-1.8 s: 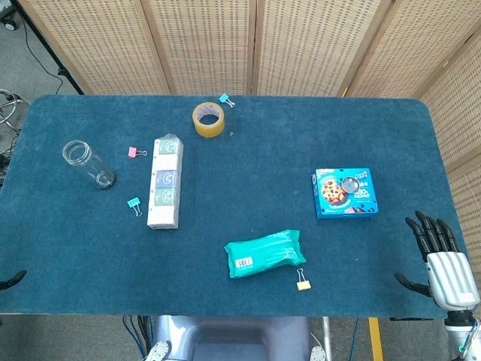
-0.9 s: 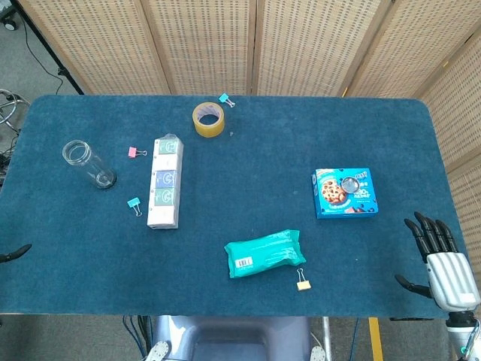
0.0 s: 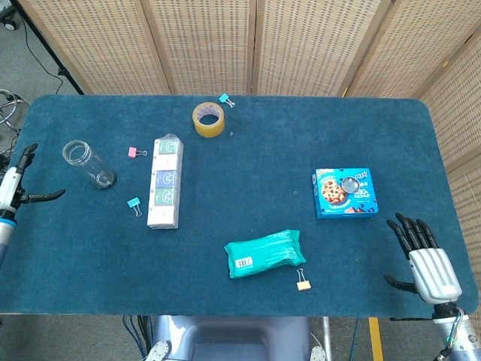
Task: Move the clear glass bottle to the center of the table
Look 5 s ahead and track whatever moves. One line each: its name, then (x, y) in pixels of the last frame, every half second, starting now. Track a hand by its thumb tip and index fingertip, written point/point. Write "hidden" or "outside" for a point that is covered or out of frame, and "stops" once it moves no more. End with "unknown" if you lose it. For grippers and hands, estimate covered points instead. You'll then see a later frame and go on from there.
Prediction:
clear glass bottle: (89, 164) (89, 164) (89, 162) (90, 161) (91, 161) (90, 157) (118, 154) (187, 160) (233, 179) (239, 187) (240, 193)
left robot hand: (65, 190)/(38, 144) (89, 180)/(64, 137) (97, 175)/(77, 138) (102, 172)/(88, 141) (103, 171)/(91, 143) (102, 167)/(94, 140) (129, 167)/(127, 136) (193, 176)/(199, 143) (238, 194)/(243, 161) (244, 202)/(246, 168) (244, 207)/(247, 166)
right robot hand: (384, 275)/(387, 220) (391, 271)/(397, 216) (395, 269)/(402, 214) (397, 268)/(405, 214) (396, 268)/(405, 214) (396, 268)/(405, 214) (396, 268)/(405, 213) (404, 266)/(415, 212) (412, 265)/(427, 210) stops

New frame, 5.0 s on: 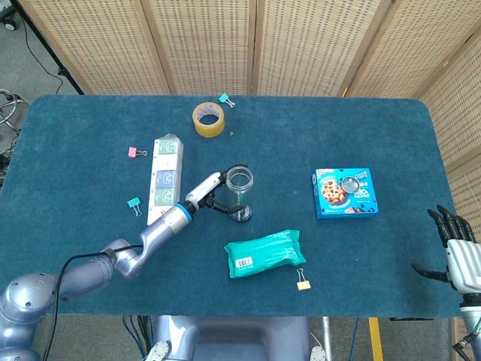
left robot hand: (244, 207)/(247, 166) (233, 204)/(239, 163) (210, 199)/(215, 153) (150, 197)/(153, 149) (80, 214)/(73, 168) (58, 222)/(45, 175) (50, 220)/(34, 173) (53, 218)/(39, 172) (55, 217)/(42, 171) stops
right robot hand: (411, 264)/(428, 210) (410, 265)/(426, 210) (407, 267)/(421, 211) (404, 265)/(415, 210) (390, 247)/(389, 195) (366, 221)/(358, 177) (353, 204)/(345, 164) (351, 194)/(344, 163) (348, 189)/(344, 165) (348, 186)/(344, 169) (349, 185)/(345, 172)

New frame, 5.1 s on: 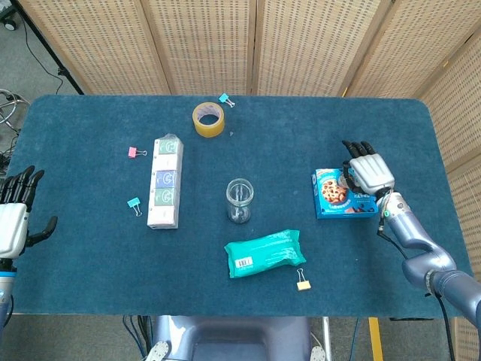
small round metal strainer: (346, 180) (344, 172) (321, 175) (290, 181) (266, 185) (250, 187) (242, 189) (240, 191) stops
left robot hand: (56, 217)/(44, 171) (56, 219)/(44, 173) (60, 220)/(49, 173) (58, 222)/(46, 174) (55, 224)/(43, 176) (53, 226)/(42, 178) stops
right robot hand: (349, 184)/(345, 172) (347, 175)/(343, 164) (324, 177)/(319, 165) (293, 183)/(286, 171) (269, 187)/(261, 175) (252, 189)/(243, 176) (245, 191)/(235, 178) (243, 192)/(234, 179) (240, 195)/(230, 180) (240, 196)/(227, 176) (242, 195)/(227, 173)

